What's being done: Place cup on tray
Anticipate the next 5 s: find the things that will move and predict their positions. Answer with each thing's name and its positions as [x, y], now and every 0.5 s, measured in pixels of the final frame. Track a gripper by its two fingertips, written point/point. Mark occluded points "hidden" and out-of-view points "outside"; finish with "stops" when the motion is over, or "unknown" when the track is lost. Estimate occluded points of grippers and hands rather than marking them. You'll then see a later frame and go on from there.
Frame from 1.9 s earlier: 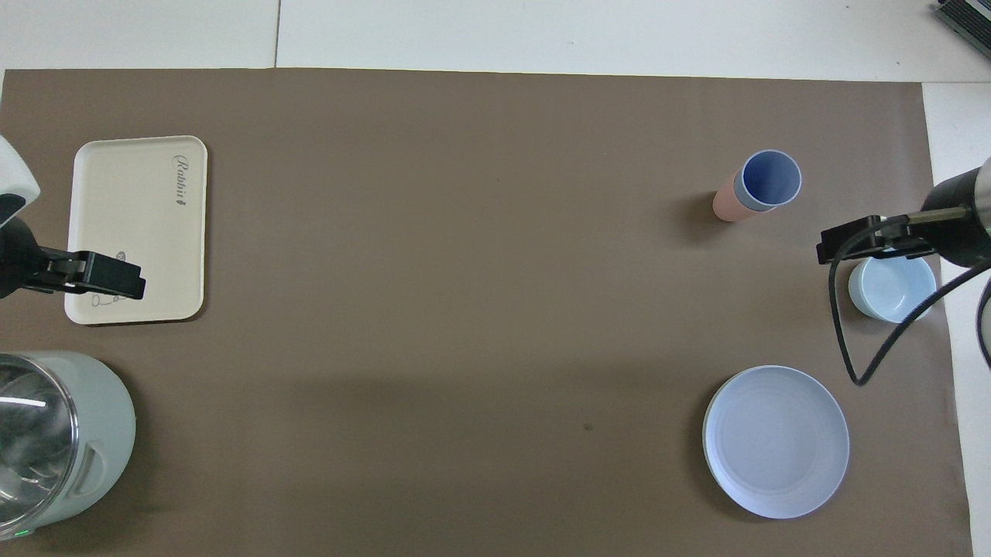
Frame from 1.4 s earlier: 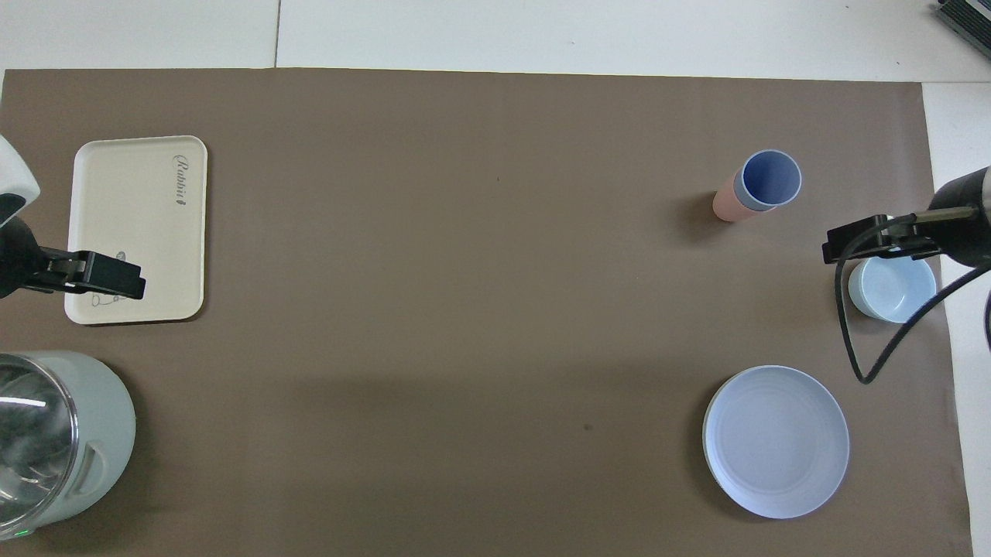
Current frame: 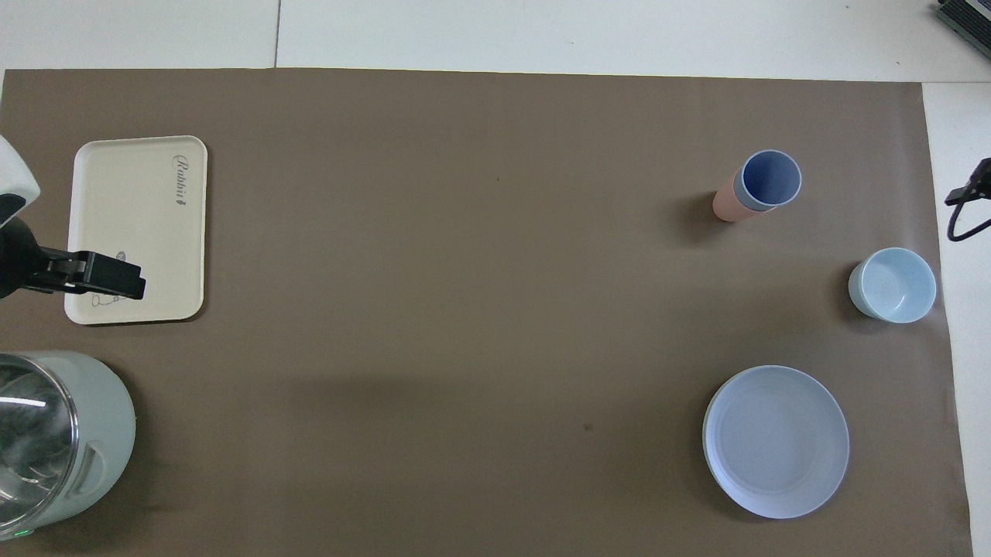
blue cup: [762, 184] [762, 184] [762, 184] [762, 184] [762, 184] [762, 184] [762, 184] [762, 184] [760, 185] [706, 183] [608, 182]
pink cup: [748, 193] [748, 193] [748, 193] [748, 193] [748, 193] [748, 193] [748, 193] [748, 193] [746, 192] [699, 187] [608, 186]
robot's left gripper: [136, 288]/[52, 283] [136, 288]/[52, 283] [136, 287]/[51, 283] [113, 263]/[28, 262] [115, 264]/[28, 262] [116, 263]/[30, 262] [119, 262]/[33, 260] [135, 266]/[51, 263] [142, 268]/[58, 264] [159, 263]/[79, 263] [318, 249]/[245, 274]
robot's right gripper: outside/[954, 200] [933, 220]/[910, 162] [870, 203]/[859, 147] [840, 208]/[833, 153] [807, 210]/[803, 155] [774, 218]/[772, 166] [756, 221]/[754, 168] [741, 226]/[741, 174] [726, 218]/[728, 175] [698, 208]/[699, 160] [587, 218]/[588, 164]

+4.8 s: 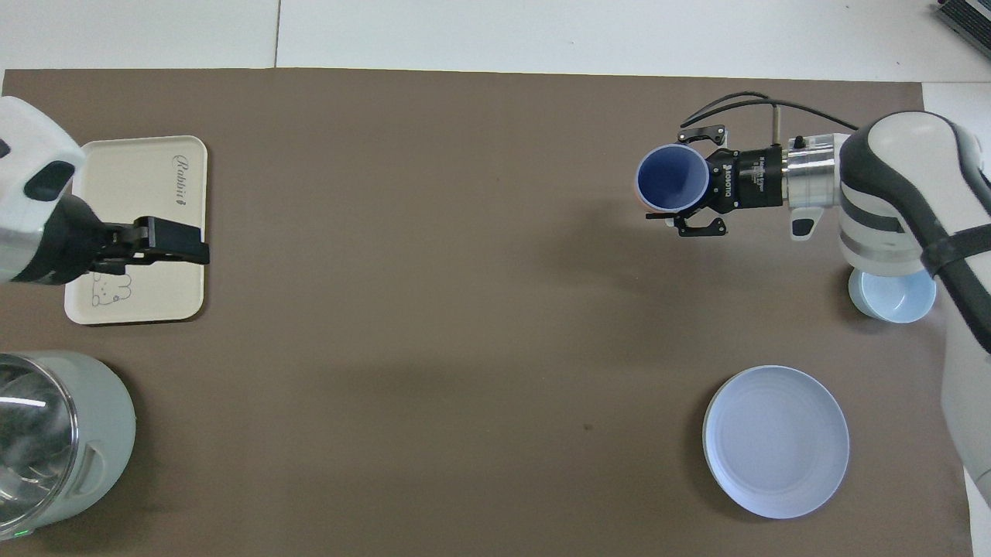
blue cup: [669, 181] [546, 182] [491, 193] [495, 191] [497, 190] [497, 190] [494, 191] [470, 190] [360, 174] [196, 211] [147, 233]
pink cup: [666, 184] [549, 187] [497, 198] [503, 195] [506, 193] [508, 193] [511, 195] [520, 193] [565, 170] [697, 160] [730, 189]
robot's left gripper: [203, 252]/[125, 263] [415, 252]/[348, 288] [467, 211]/[411, 258] [475, 187]/[430, 229] [490, 187]/[452, 221] [477, 204]/[472, 208] [472, 206]/[468, 209] [452, 210]/[448, 212] [326, 194]/[322, 197] [151, 220]/[147, 221] [112, 232]/[109, 232]
robot's right gripper: [644, 213]/[643, 162] [538, 223]/[541, 168] [492, 234]/[497, 178] [495, 230]/[501, 173] [495, 231]/[501, 174] [498, 230]/[505, 173] [500, 233]/[506, 177] [504, 229]/[513, 173] [548, 204]/[562, 150] [672, 190]/[686, 140] [706, 217]/[716, 172]

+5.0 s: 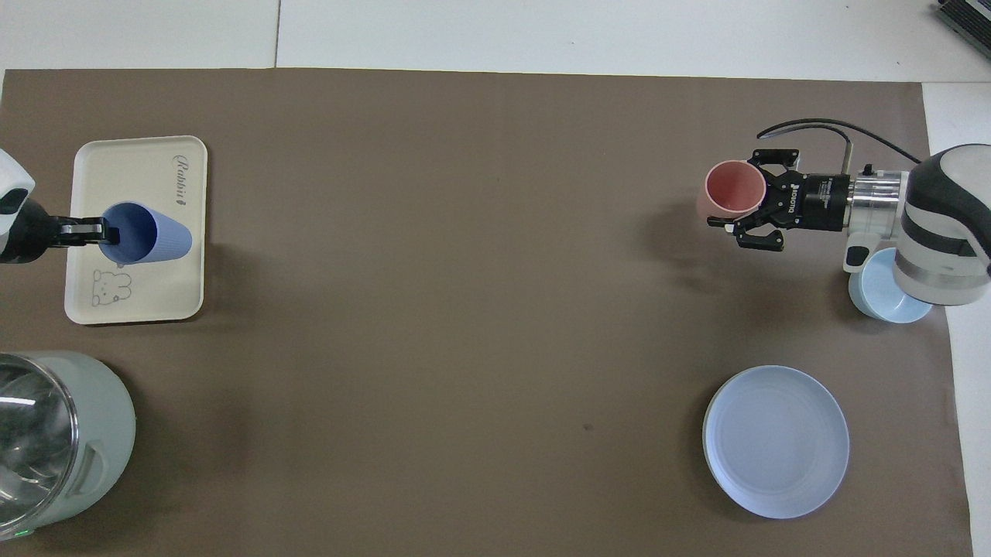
blue cup: [146, 234] [132, 246] stops
pink cup: [731, 190] [745, 211] [746, 226] [749, 232] stops
robot's left gripper: [112, 233]/[109, 233] [107, 245]/[104, 245] [104, 244]/[91, 245] [130, 222]/[68, 211] [171, 230]/[99, 217] [203, 261]/[123, 257] [143, 265]/[53, 260] stops
robot's right gripper: [706, 218]/[716, 173] [722, 235]/[730, 192] [722, 253]/[729, 211] [730, 258]/[738, 209] [770, 270]/[775, 218] [819, 286]/[804, 228] [782, 282]/[737, 241] [811, 275]/[743, 262] [856, 253]/[779, 248] [886, 247]/[805, 240] [916, 239]/[830, 230]

